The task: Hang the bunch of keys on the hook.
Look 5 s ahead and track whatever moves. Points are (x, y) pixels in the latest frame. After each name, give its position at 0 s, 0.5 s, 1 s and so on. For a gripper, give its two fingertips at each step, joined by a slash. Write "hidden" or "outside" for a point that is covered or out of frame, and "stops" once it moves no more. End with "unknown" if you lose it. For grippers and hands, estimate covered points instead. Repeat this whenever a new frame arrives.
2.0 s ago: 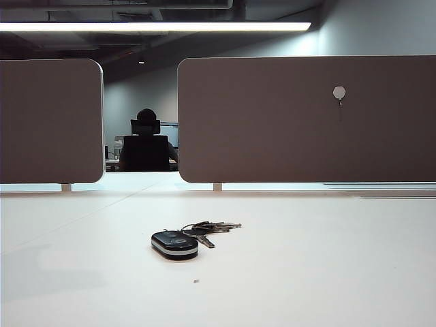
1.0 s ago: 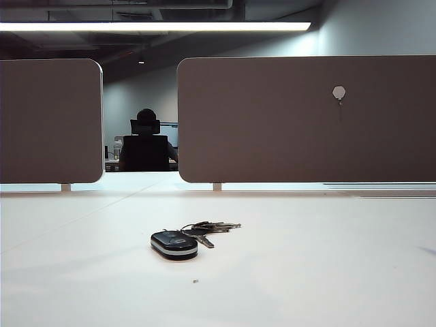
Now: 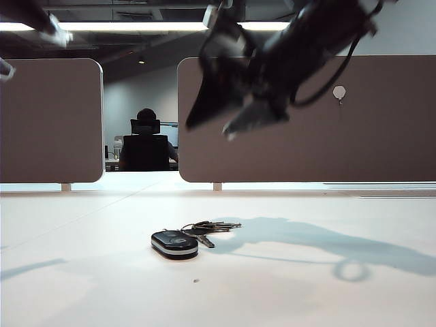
bunch of keys with black fob: (189, 240) (189, 240) (189, 240) (190, 239) (193, 234) (195, 234) (204, 204) (212, 150) (229, 58) (309, 55) (343, 65)
robot's left gripper: (8, 78)/(52, 43) (41, 99)/(88, 74) (35, 103)/(84, 80) (22, 117)/(72, 96) (15, 124)/(65, 104) (15, 124)/(64, 104) (14, 125)/(64, 105) (16, 123)/(65, 103) (39, 99)/(87, 76) (72, 25)/outside (104, 16)/outside
robot's right gripper: (185, 131)/(224, 136) (181, 216)/(216, 205) (182, 232)/(217, 218) (175, 235)/(198, 223) (189, 225)/(192, 223) (192, 224)/(193, 223) (199, 160)/(199, 160) (203, 96)/(203, 96) outside (305, 5)/(305, 5) (339, 23)/(339, 23)

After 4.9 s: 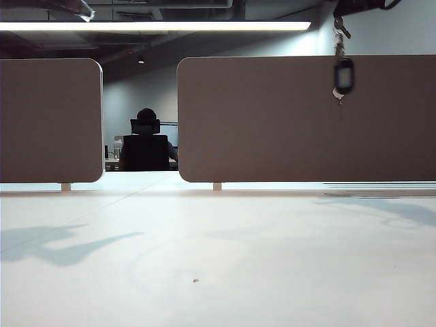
bunch of keys with black fob: (343, 60) (345, 82) (341, 104) (344, 122) (351, 124) (342, 131) (344, 127) (346, 126) (340, 134) stops
robot's left gripper: (95, 14)/outside (117, 46)/(162, 23) (122, 57)/(167, 38) (123, 61)/(168, 42) (119, 71)/(165, 53) (117, 72)/(163, 55) (116, 73)/(163, 56) (115, 76)/(162, 60) (111, 80)/(158, 65) (109, 83)/(157, 69) (106, 54)/(153, 34)
robot's right gripper: (337, 16)/(337, 16) (347, 47)/(347, 47) (341, 68)/(341, 68) (342, 90)/(342, 90) (346, 90)/(346, 90) (344, 93)/(344, 93) (344, 94)/(344, 93) (343, 89)/(344, 89) (338, 98)/(338, 97) (348, 57)/(348, 57) (375, 10)/(375, 10)

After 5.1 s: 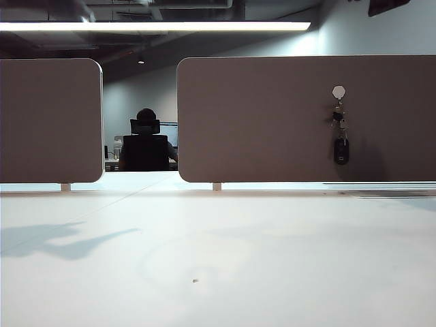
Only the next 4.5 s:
robot's left gripper: (94, 17)/outside outside outside outside outside outside outside outside outside outside
robot's right gripper: (371, 13)/(371, 13) outside outside outside outside outside outside outside outside outside

